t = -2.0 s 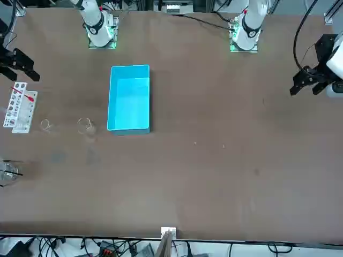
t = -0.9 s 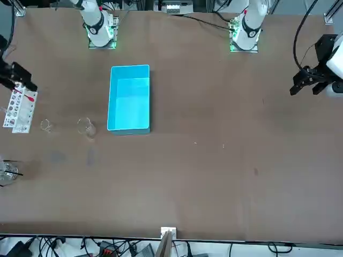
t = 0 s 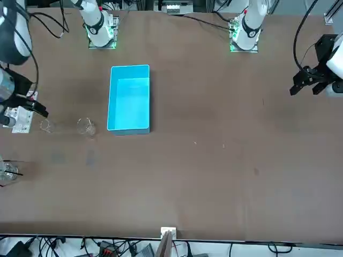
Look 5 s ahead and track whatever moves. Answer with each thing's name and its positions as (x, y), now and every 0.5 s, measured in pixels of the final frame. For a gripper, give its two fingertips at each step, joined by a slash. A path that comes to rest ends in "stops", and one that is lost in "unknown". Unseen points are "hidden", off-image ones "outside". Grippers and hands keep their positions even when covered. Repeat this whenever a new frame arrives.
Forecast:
left gripper: (46, 115)/(25, 111) (50, 116)/(31, 111) (55, 122)/(36, 113) (48, 127)/(35, 112) (36, 124)/(26, 105) (24, 120)/(18, 99) (14, 115)/(16, 95) (11, 112)/(14, 93) (11, 109)/(15, 92) stops

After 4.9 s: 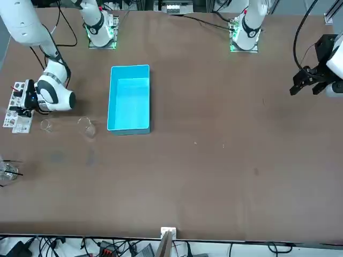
left gripper: (11, 109)/(14, 94) (11, 107)/(14, 94) (11, 105)/(13, 95) (11, 103)/(13, 95) (10, 101)/(12, 96) (9, 100)/(10, 97) (6, 99)/(7, 96) (1, 96)/(2, 93) outside outside (0, 92)/(0, 89)

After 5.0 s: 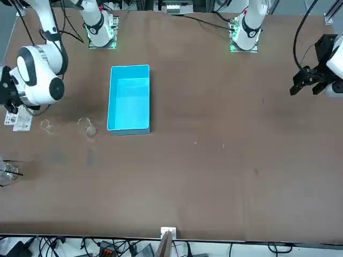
left gripper: (0, 92)/(0, 89) (10, 110)/(11, 107) (30, 115)/(31, 111) (48, 119)/(49, 116) (58, 121)/(59, 118) (63, 121)/(64, 118) (67, 121)/(68, 118) (70, 122)/(71, 119) (72, 125)/(74, 119) (72, 132)/(76, 114) (50, 125)/(54, 106)

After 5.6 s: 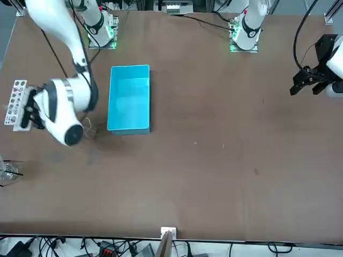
left gripper: (23, 117)/(27, 97) (16, 104)/(20, 85) (9, 92)/(12, 73) (4, 84)/(8, 65) (7, 89)/(10, 70) (10, 97)/(13, 80) (12, 97)/(14, 81) (13, 97)/(15, 81) (13, 97)/(16, 82) (12, 96)/(14, 82) (11, 95)/(13, 82)

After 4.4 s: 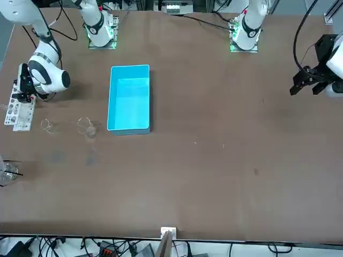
left gripper: (12, 96)/(14, 82) (11, 95)/(13, 82) (10, 94)/(12, 83) (11, 92)/(12, 85) (10, 90)/(11, 86) (10, 90)/(11, 87) (8, 90)/(9, 87) (6, 90)/(7, 87) (1, 89)/(2, 86) outside outside

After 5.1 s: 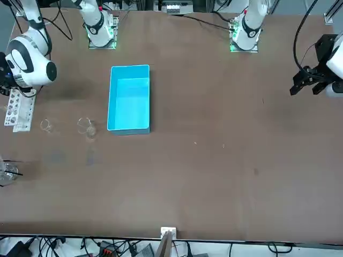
left gripper: outside (0, 84)/(0, 81) (7, 99)/(8, 96) (15, 117)/(16, 114) (18, 124)/(19, 120) (19, 122)/(20, 119) (19, 120)/(20, 117) (20, 119)/(21, 116) (22, 119)/(23, 115) (22, 123)/(25, 112) (22, 128)/(27, 109)

